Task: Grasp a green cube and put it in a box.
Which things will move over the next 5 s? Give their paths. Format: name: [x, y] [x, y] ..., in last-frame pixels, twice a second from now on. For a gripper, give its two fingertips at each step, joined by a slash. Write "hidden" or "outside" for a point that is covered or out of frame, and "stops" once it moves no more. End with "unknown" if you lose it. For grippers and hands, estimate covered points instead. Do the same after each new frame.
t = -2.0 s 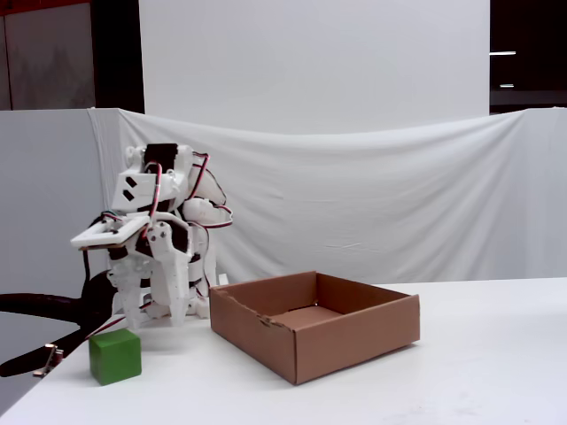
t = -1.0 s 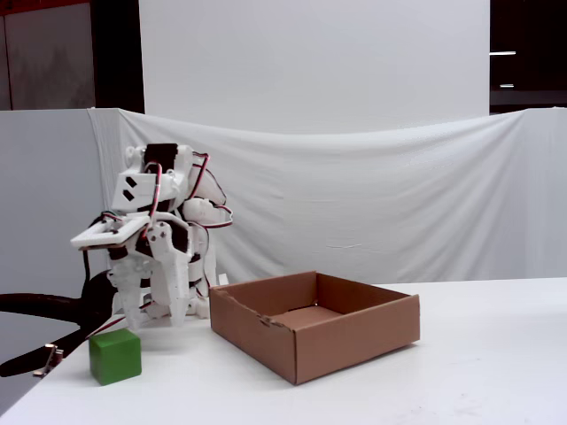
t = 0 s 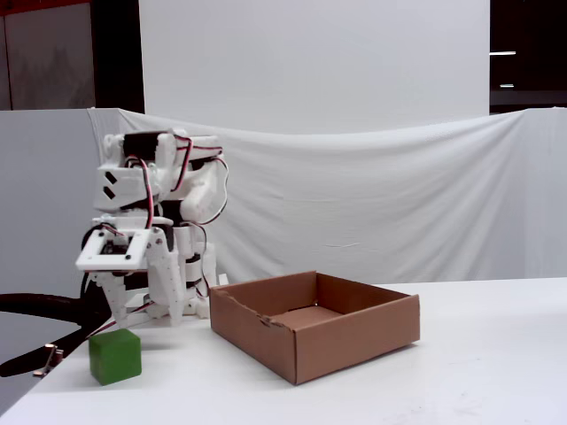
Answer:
green cube: [115, 356] [115, 356] [115, 356] [115, 356] [115, 356] [115, 356] [119, 355] [120, 355] [121, 344] [145, 307] [188, 286]
gripper: [130, 342]/[113, 346] [119, 316]/[104, 320] [98, 309]/[90, 313] [83, 316]/[75, 321] [77, 337]/[69, 343] [77, 364]/[71, 372] [91, 386]/[86, 396] [94, 386]/[91, 392] [92, 375]/[90, 378] [120, 337]/[119, 340] [189, 290]/[191, 291]

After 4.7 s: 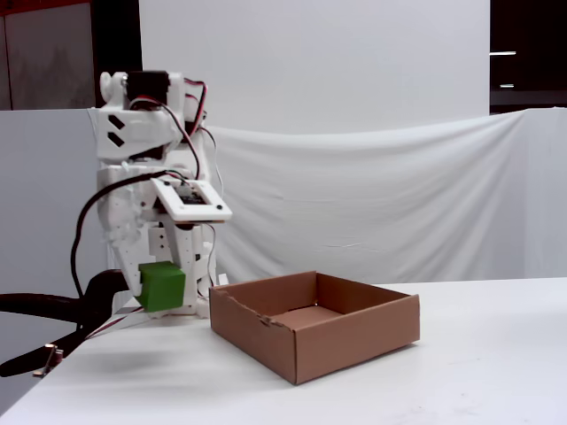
green cube: [159, 286] [206, 286] [253, 285] [275, 293] [279, 307] [281, 314] stops
gripper: [141, 303]/[141, 304] [223, 281]/[227, 281] [260, 284]/[266, 285] [269, 312]/[275, 314] [276, 326]/[282, 328] [275, 331]/[282, 334] [269, 311]/[280, 315] [187, 281]/[181, 278] [160, 322]/[145, 323] [157, 337]/[140, 338] [160, 337]/[143, 338]

